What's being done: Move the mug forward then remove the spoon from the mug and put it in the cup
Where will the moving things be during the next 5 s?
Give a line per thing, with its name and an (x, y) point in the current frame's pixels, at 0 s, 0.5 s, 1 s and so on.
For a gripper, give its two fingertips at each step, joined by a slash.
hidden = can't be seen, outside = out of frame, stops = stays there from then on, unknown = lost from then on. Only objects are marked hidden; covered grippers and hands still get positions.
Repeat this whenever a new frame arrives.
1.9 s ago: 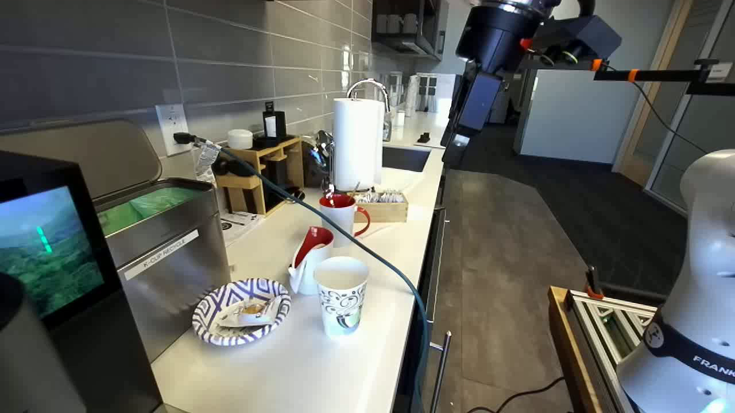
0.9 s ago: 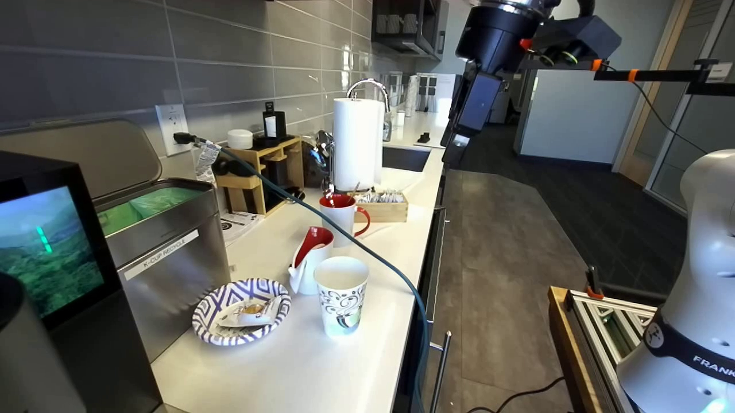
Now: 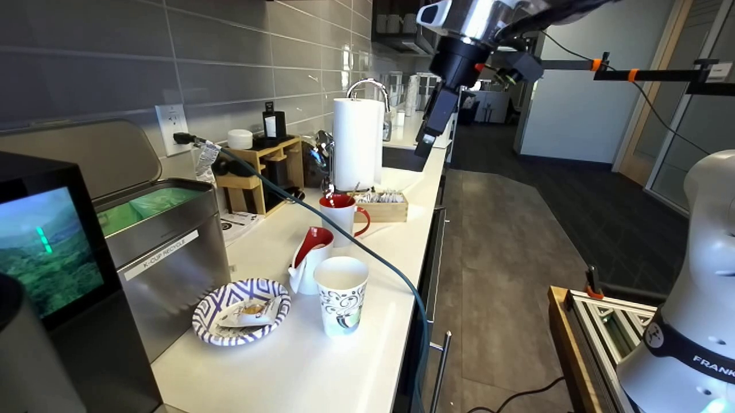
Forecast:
gripper: (421, 143)/(421, 157) (389, 151)/(389, 171) (385, 158)/(385, 178) (388, 198)/(393, 215) (376, 194)/(379, 210) (371, 194)/(373, 209) (362, 196)/(360, 212) (364, 191)/(356, 204) (364, 190)/(353, 200) (365, 192)/(348, 200) (368, 197)/(349, 204)

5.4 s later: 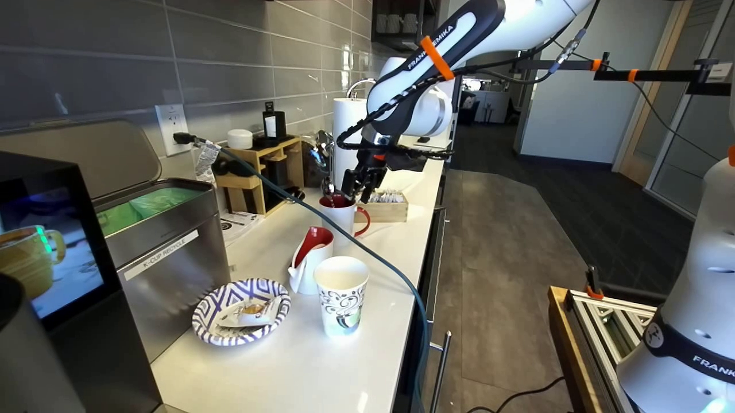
white mug with red handle: (340, 219) (340, 223) (336, 219) (327, 211) (316, 203) (309, 202) (303, 201) (297, 201) (294, 202) stops
thin wooden stirrer: (345, 209) (343, 212) (338, 207) (328, 200) (317, 193) (310, 191) (303, 190) (297, 190) (294, 191) stops
gripper: (363, 202)/(349, 207) (351, 208)/(347, 209) (347, 205)/(345, 206) (327, 183)/(326, 184) (321, 182)/(320, 183) (320, 183)/(318, 184) (314, 176)/(312, 176) (303, 184)/(301, 185) (301, 185)/(299, 186) stops

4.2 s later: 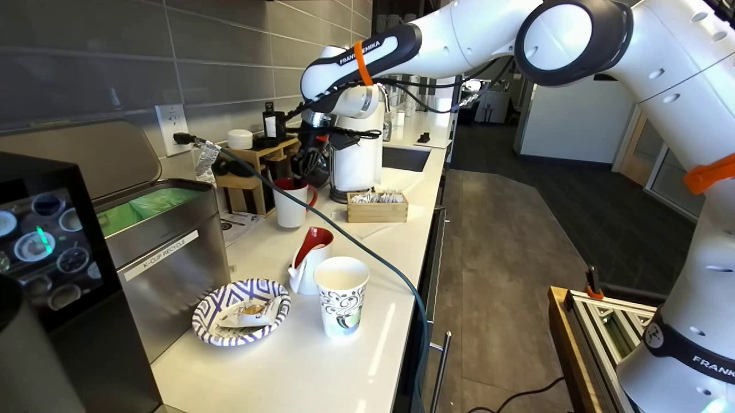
thin wooden stirrer: (293, 192) (292, 193) (290, 194) (289, 195) (289, 194) (289, 194) (289, 192) (289, 190) (289, 187) (299, 173) (312, 162)
gripper: (300, 185)/(298, 186) (299, 189)/(298, 190) (299, 189)/(296, 191) (302, 177)/(290, 183) (309, 167)/(292, 174) (307, 173)/(289, 178) (299, 178)/(286, 180) (293, 179)/(292, 179) (290, 170)/(289, 170) (303, 153)/(303, 153) (317, 138)/(316, 138)

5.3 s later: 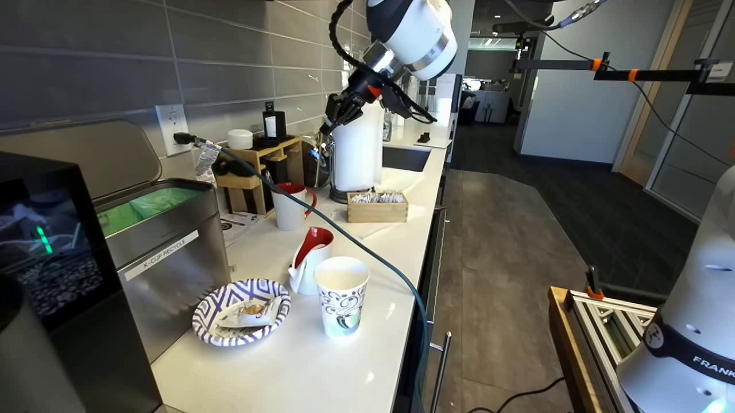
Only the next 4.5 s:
thin wooden stirrer: (318, 156) (351, 151) (360, 160) (358, 177) (355, 194) (345, 213) (327, 234) (329, 257) (330, 271) (345, 291)
gripper: (324, 134)/(324, 134) (357, 130)/(356, 130) (374, 132)/(374, 132) (363, 150)/(364, 150) (357, 167)/(358, 167) (345, 186)/(346, 186) (326, 205)/(327, 206) (325, 233)/(325, 233) (330, 242)/(331, 244) (330, 236)/(338, 249)

